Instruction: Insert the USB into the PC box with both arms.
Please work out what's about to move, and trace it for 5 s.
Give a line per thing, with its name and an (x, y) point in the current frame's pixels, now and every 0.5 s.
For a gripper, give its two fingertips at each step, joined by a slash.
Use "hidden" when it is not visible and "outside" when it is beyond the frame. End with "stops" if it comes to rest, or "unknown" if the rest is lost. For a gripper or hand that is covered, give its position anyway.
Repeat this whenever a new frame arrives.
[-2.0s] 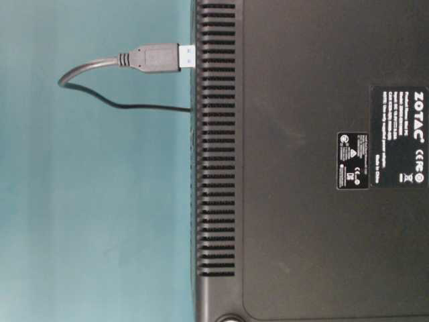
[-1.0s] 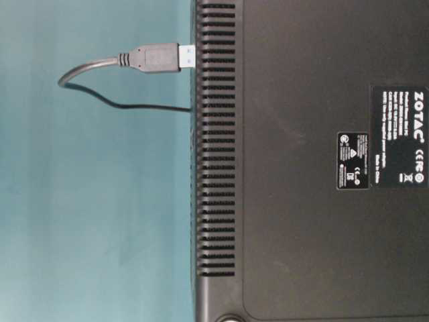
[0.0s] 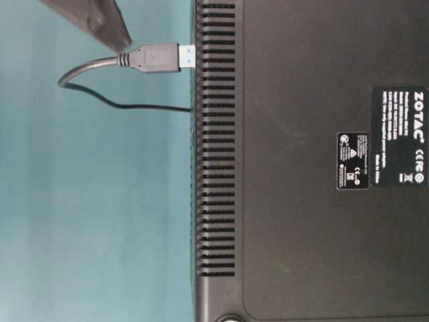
black USB plug with cable: (157, 58) (157, 58) (157, 58) (157, 58) (157, 58) (157, 58) (157, 58) (119, 75) (106, 100) (133, 137) (144, 140)
black robot gripper: (99, 23)/(125, 48) (105, 39)/(128, 66) (137, 59)/(151, 82) (137, 56)/(153, 75) (127, 59)/(143, 73) (145, 59)/(151, 66) (156, 58)/(159, 63) (117, 74)/(121, 78) (103, 99)/(107, 101) (132, 138)/(135, 139) (145, 141)/(147, 141)

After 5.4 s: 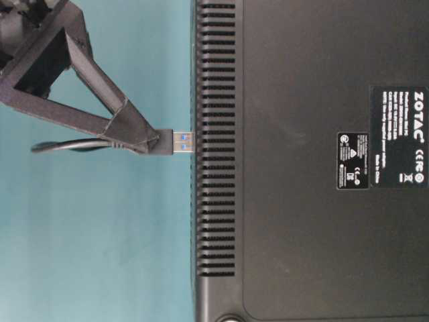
black USB plug with cable: (153, 142) (162, 138) (163, 139) (163, 139) (162, 139) (162, 140) (163, 141) (163, 142) (164, 143) stops
black robot gripper: (154, 143)/(156, 143) (165, 139)/(166, 139) (165, 140)/(167, 140) (171, 137)/(170, 139) (174, 134)/(172, 137) (160, 140)/(160, 140) (145, 147)/(149, 143) (137, 151)/(143, 145) (139, 152)/(144, 145) (142, 151)/(148, 144) (147, 150)/(152, 143)

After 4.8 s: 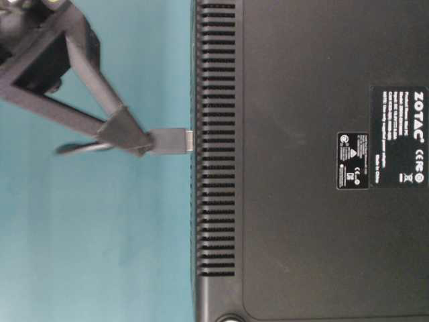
black robot gripper: (145, 150)/(151, 142) (149, 151)/(155, 144) (150, 151)/(156, 143) (148, 143)/(156, 142) (140, 128)/(151, 133) (126, 103)/(133, 100) (107, 58)/(111, 54) (97, 20)/(101, 17) outside outside outside

